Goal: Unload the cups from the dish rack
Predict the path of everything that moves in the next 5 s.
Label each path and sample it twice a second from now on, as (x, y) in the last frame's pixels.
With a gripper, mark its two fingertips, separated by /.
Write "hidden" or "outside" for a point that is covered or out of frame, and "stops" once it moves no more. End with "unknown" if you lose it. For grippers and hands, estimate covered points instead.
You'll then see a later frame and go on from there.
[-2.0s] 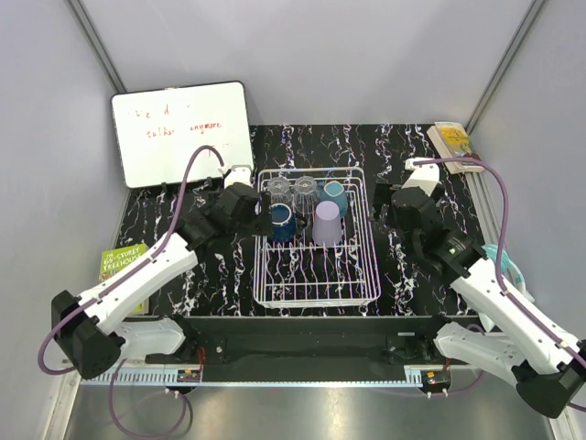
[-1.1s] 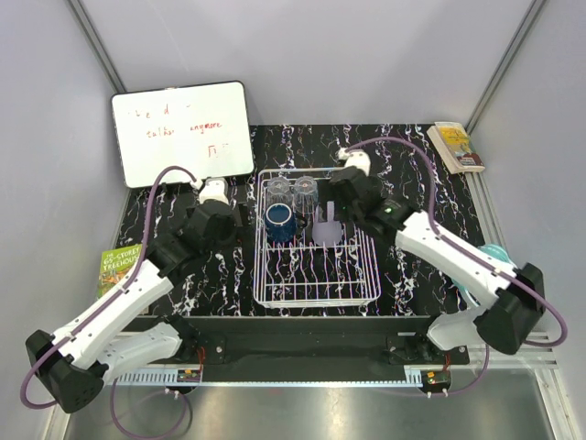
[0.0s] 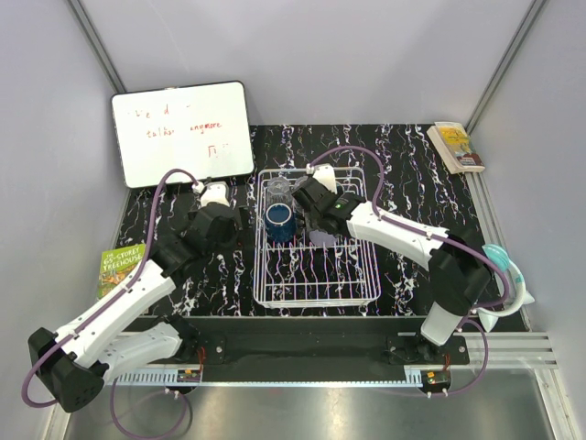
lavender plastic cup: (324, 225) (321, 216) (305, 189) (287, 205) (273, 205) (268, 206) (251, 209) hidden (180, 204) (171, 213) (170, 211)
robot's left gripper: (219, 236)/(252, 233) (219, 236)/(252, 233) (234, 221)/(261, 217) (253, 208)/(268, 211) (264, 207)/(276, 211) (277, 208)/(278, 209) (259, 211)/(262, 211) (192, 196)/(197, 195) (189, 200)/(193, 198) (179, 211)/(182, 209) (176, 209)/(186, 204)
robot's right gripper: (317, 221)/(336, 217) (318, 212)/(342, 209) (310, 187)/(332, 187) (294, 198)/(305, 199) (284, 200)/(291, 201) (278, 203)/(282, 205) (308, 193)/(328, 192) (336, 194)/(367, 200) (343, 204)/(376, 210) (344, 209)/(378, 214) (339, 209)/(372, 213)

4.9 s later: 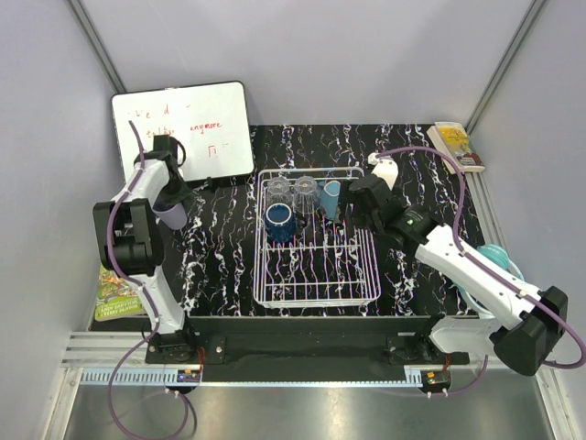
light blue flower mug: (333, 200) (333, 200) (333, 200) (333, 200) (333, 200) (333, 200) (335, 201) (333, 204) (316, 206) (306, 205) (301, 204)
robot's left gripper: (179, 208)/(184, 205) (162, 200)/(184, 187) (183, 182)/(210, 170) (216, 217)/(244, 209) (213, 220)/(241, 213) (215, 221)/(244, 214) (218, 223)/(246, 216) (224, 220)/(251, 213) (257, 215)/(275, 210) (276, 207)/(284, 206) (300, 216)/(304, 216)
robot's right gripper: (340, 209)/(373, 213) (338, 210)/(371, 213) (332, 211)/(364, 212) (315, 187)/(348, 185) (323, 187)/(354, 186) (321, 195)/(350, 194) (324, 199)/(348, 198) (330, 186)/(355, 187) (316, 204)/(334, 206) (308, 205)/(316, 207) (304, 204)/(309, 206)

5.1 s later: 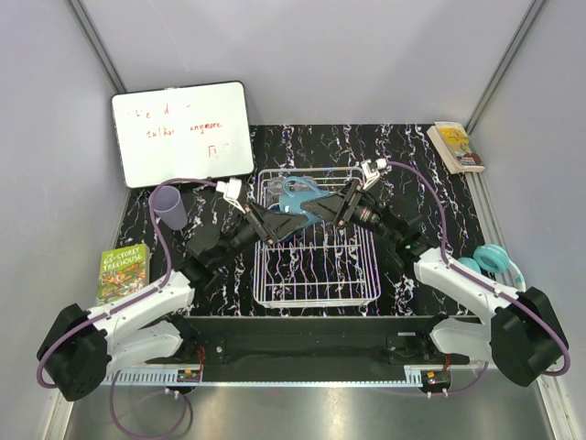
light blue flower mug: (300, 204) (300, 208) (297, 213) hidden hidden (199, 233) (204, 227) (205, 216) (205, 210) (201, 207) (201, 205)
robot's left gripper: (302, 216)/(306, 216) (311, 214)/(312, 214) (305, 221)/(306, 221) (267, 216)/(270, 216) (215, 224)/(219, 223) (212, 231)/(215, 230) (219, 229)/(222, 228) (220, 216)/(223, 215) (218, 209)/(221, 208) (209, 207)/(219, 203) (205, 192)/(227, 184)
robot's right gripper: (303, 204)/(308, 207) (304, 206)/(307, 210) (311, 208)/(324, 209) (329, 188)/(353, 192) (339, 200)/(367, 206) (337, 204)/(365, 209) (336, 206)/(365, 212) (336, 210)/(364, 216) (335, 214)/(363, 219) stops

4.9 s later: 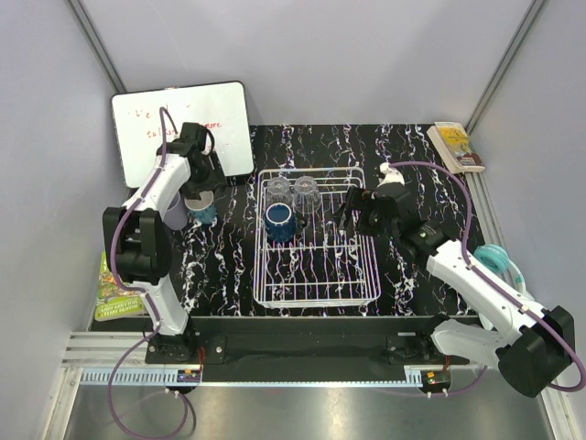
dark blue mug: (281, 223) (281, 223) (281, 223) (281, 223) (281, 223) (283, 223) (295, 226) (307, 220) (315, 207) stops
robot's left gripper: (202, 198)/(223, 190) (228, 177)/(254, 170) (224, 210)/(250, 204) (225, 218)/(252, 213) (226, 222)/(253, 216) (228, 226)/(254, 221) (230, 226)/(256, 221) (243, 228)/(267, 222) (262, 217)/(277, 212) (277, 210)/(286, 208) (301, 219)/(310, 219)
robot's right gripper: (334, 216)/(363, 221) (321, 221)/(350, 222) (281, 214)/(310, 207) (271, 218)/(299, 208) (268, 222)/(295, 211) (268, 223)/(292, 213) (281, 229)/(307, 220) (292, 211)/(320, 205) (320, 203)/(337, 208) (319, 197)/(321, 206) (318, 198)/(318, 206)

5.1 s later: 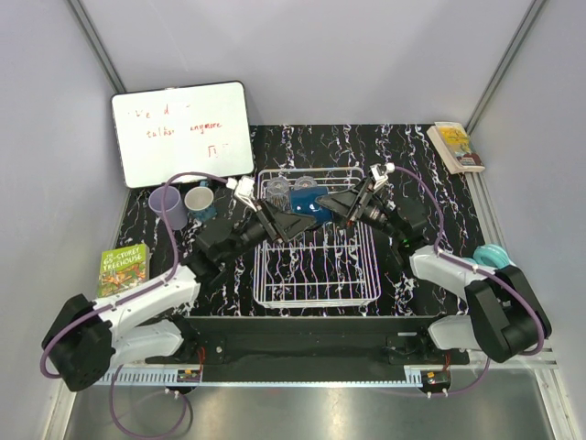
dark blue mug: (310, 206) (310, 209) (310, 211) (313, 210) (313, 213) (310, 214) (303, 217) (294, 223) (279, 215) hidden (192, 249)
robot's left gripper: (308, 217)/(315, 218) (320, 216)/(321, 217) (315, 221)/(317, 221) (319, 220)/(322, 220) (326, 218)/(327, 219) (318, 225)/(320, 226) (304, 222)/(307, 223) (296, 222)/(296, 222) (285, 212)/(285, 212) (218, 220)/(218, 220) (204, 238)/(204, 238)
robot's right gripper: (316, 200)/(317, 208) (316, 199)/(315, 209) (316, 203)/(319, 209) (318, 203)/(322, 209) (318, 204)/(321, 213) (314, 210)/(319, 218) (313, 210)/(320, 215) (318, 202)/(332, 208) (322, 206)/(341, 212) (326, 211)/(347, 217) (326, 213)/(347, 218)

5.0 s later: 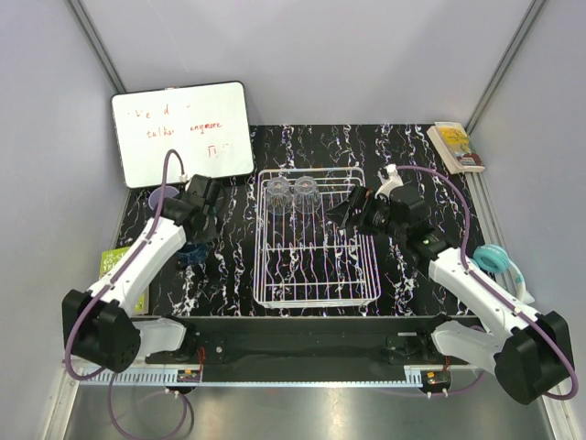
robot's left gripper: (204, 238)/(204, 238) (203, 242)/(203, 242) (201, 235)/(201, 235) (195, 237)/(205, 233) (197, 228)/(219, 220) (221, 230)/(253, 225) (221, 233)/(252, 227) (225, 234)/(256, 229) (228, 233)/(259, 228) (255, 199)/(286, 196) (270, 184)/(299, 181)
robot's right gripper: (326, 213)/(347, 218) (326, 215)/(348, 221) (326, 216)/(348, 221) (326, 216)/(348, 221) (324, 212)/(346, 218) (313, 187)/(342, 190) (298, 184)/(328, 182) (293, 183)/(321, 179) (294, 183)/(323, 180) (308, 160)/(341, 159) (330, 183)/(363, 184)

